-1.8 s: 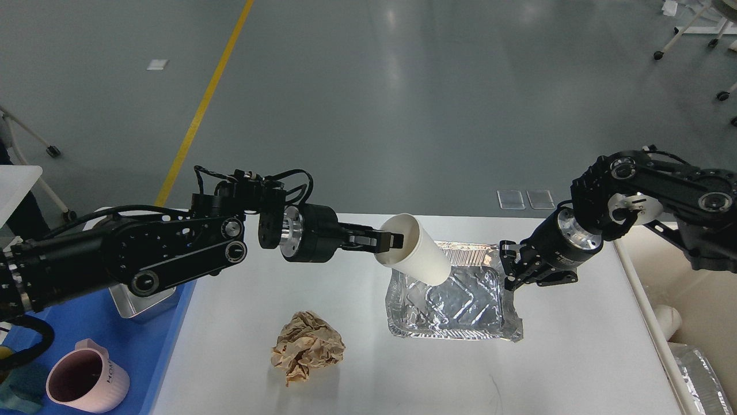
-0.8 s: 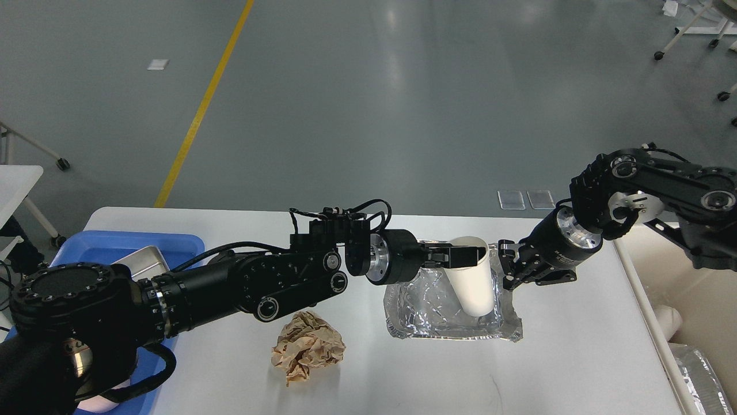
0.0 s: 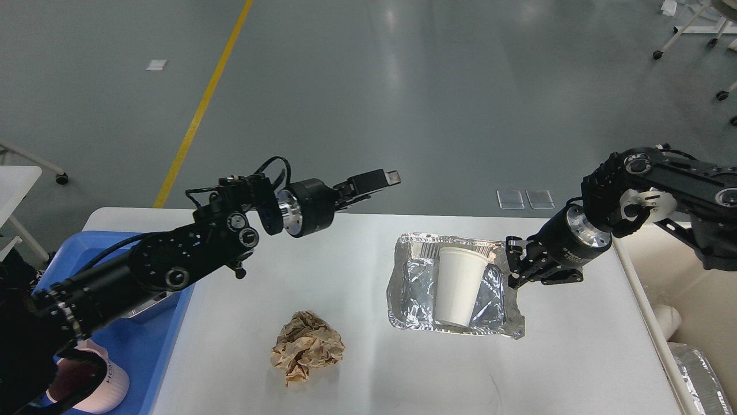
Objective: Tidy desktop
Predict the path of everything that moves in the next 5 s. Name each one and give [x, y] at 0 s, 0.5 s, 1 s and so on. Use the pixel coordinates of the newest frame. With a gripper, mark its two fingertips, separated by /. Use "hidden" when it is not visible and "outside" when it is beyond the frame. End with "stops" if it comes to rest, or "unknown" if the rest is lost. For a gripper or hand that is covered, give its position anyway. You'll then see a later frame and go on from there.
aluminium foil tray: [455, 286] [442, 278] [437, 278] [440, 278] [445, 280] [446, 280] stops
crumpled brown paper: [307, 346] [307, 346] [307, 346] [307, 346] [307, 346] [307, 346] [307, 346] [307, 346] [308, 346] [318, 349] [313, 323]
robot's left gripper: [401, 175]/[373, 189] [233, 214]/[212, 235] [126, 267]/[99, 292] [134, 244]/[108, 267] [170, 235]/[143, 251] [171, 257]/[142, 274] [234, 265]/[205, 279] [311, 309]/[280, 313] [296, 343]/[272, 340] [295, 344]/[293, 344] [283, 312]/[281, 312]
robot's right gripper: [508, 283]/[508, 283] [495, 282]/[495, 282] [491, 281]/[491, 281] [494, 281]/[494, 281] [498, 283]/[498, 283] [500, 284]/[500, 284] [498, 284]/[498, 284] [506, 282]/[506, 282] stops

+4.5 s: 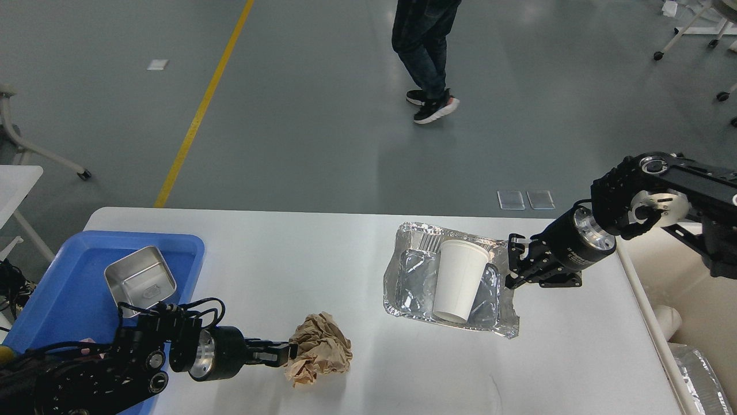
white paper cup: [461, 280] [462, 279] [462, 282] [463, 282] [460, 281] [470, 281] [475, 281] [476, 278] [538, 261] [599, 251] hidden
aluminium foil tray: [450, 280] [451, 279] [451, 282] [453, 282] [450, 281] [449, 280] [450, 280] [451, 275] [514, 254] [591, 247] [694, 282]
crumpled brown paper: [318, 349] [313, 324] [297, 261] [321, 194] [398, 210] [422, 259] [423, 275] [426, 268] [495, 238] [577, 227] [692, 269]
robot's left gripper: [295, 345]/[293, 344] [285, 314]/[283, 313] [269, 257]/[266, 256] [308, 173]/[305, 173] [372, 202]/[369, 202] [412, 244]/[386, 240] [402, 219]/[367, 218] [295, 113]/[284, 148] [200, 102]/[235, 145] [212, 150]/[249, 186] [220, 160]/[260, 191]
robot's right gripper: [504, 283]/[504, 283] [505, 283]/[505, 283] [506, 285]/[506, 285] [506, 285]/[506, 285] [504, 284]/[504, 284] [504, 283]/[504, 283] [506, 283]/[506, 283] [505, 288]/[505, 288] [549, 264]/[549, 264] [656, 286]/[656, 286] outside

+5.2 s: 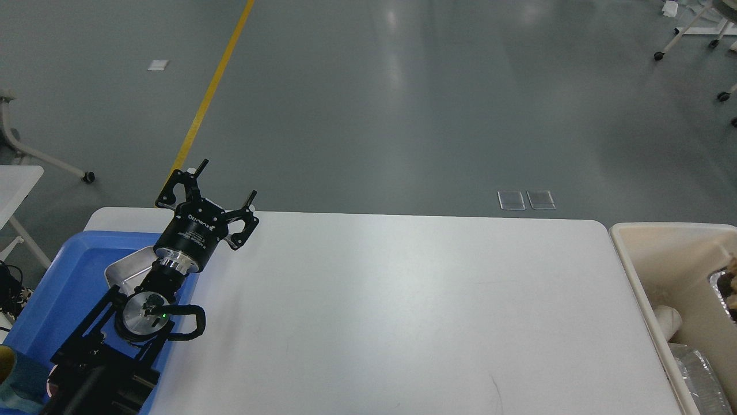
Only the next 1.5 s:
robot's left gripper: [210, 161]/[253, 189] [188, 168]/[233, 192] [172, 178]/[217, 201] [164, 177]/[210, 201]
robot's right gripper: outside outside [702, 115]/[683, 164] [660, 72]/[614, 111]

